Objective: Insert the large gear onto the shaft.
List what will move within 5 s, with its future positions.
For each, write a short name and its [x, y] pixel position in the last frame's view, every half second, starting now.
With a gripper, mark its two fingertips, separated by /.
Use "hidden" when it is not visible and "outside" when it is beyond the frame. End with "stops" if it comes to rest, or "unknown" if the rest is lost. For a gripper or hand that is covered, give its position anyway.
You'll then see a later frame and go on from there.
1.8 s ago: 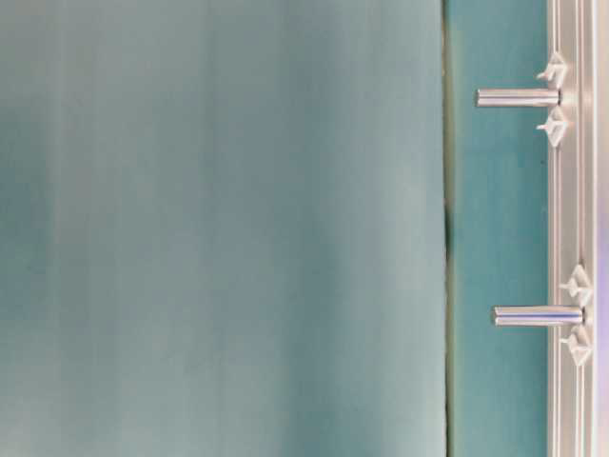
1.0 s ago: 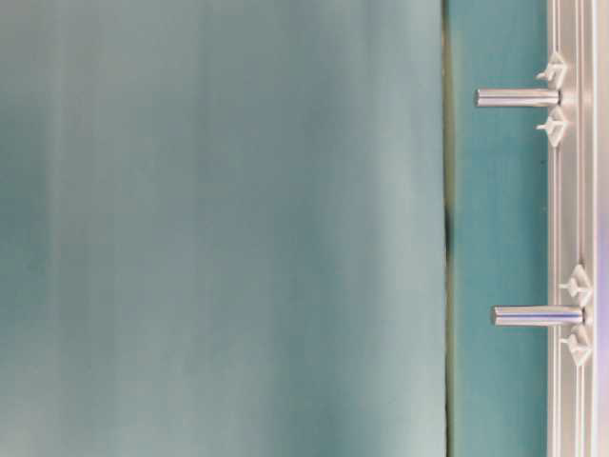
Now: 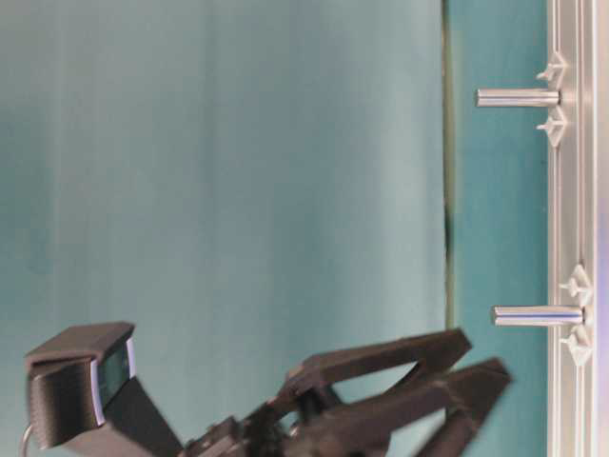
black robot gripper: [465, 339]/[505, 371] [587, 332]/[607, 383] outside outside outside outside outside outside outside outside outside

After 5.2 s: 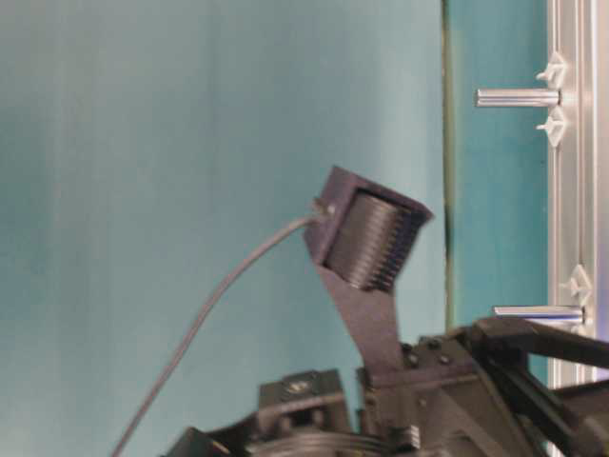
large blue gear: hidden [605, 290] [539, 252] [474, 181] [456, 117] [475, 90] [479, 89] [477, 92] [478, 96] stops
black robot gripper: outside [607, 314]/[607, 366] [470, 229]/[536, 271] [414, 166]/[470, 197] [401, 111]/[453, 128] [423, 80]/[471, 89] [432, 73]/[478, 83] [431, 78]/[477, 91] [431, 85]/[478, 101] [436, 79]/[481, 94] [438, 74]/[482, 89]

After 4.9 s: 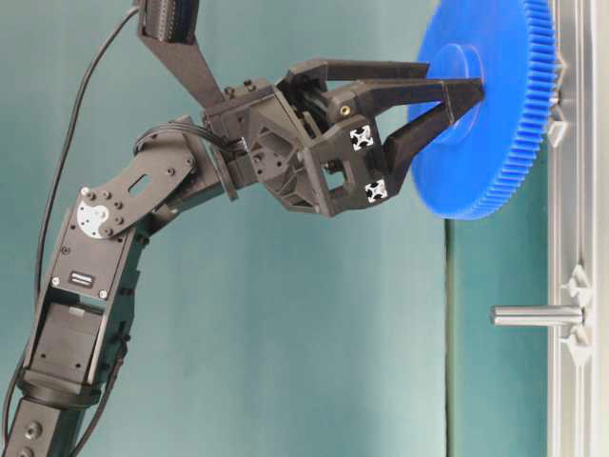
large blue gear: [482, 95] [482, 95] [475, 95] [479, 95] [480, 95] [481, 96] [485, 96] [544, 98] stops
black robot gripper: [439, 74]/[482, 89] [438, 75]/[481, 89] [421, 73]/[463, 86] [431, 81]/[469, 96] [434, 82]/[471, 96] [429, 92]/[469, 107] [423, 103]/[466, 118] [389, 89]/[428, 101] [373, 130]/[408, 143] [324, 203]/[352, 211] [286, 290]/[301, 302]

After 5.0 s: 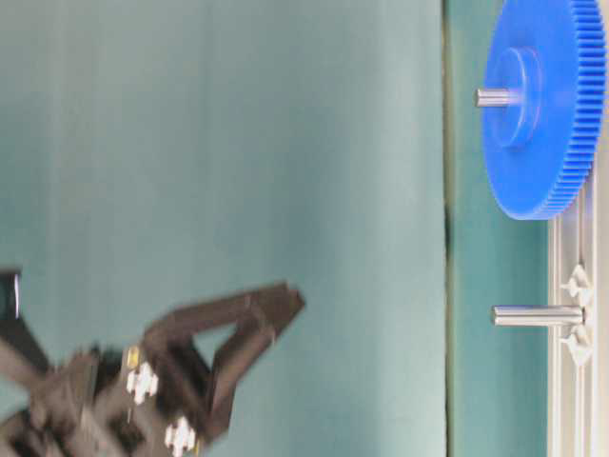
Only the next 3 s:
black robot gripper: [286, 289]/[301, 301] [263, 359]/[275, 385] [253, 390]/[264, 422] [248, 407]/[256, 445] [248, 414]/[256, 454] [252, 414]/[261, 455] [255, 414]/[266, 455]

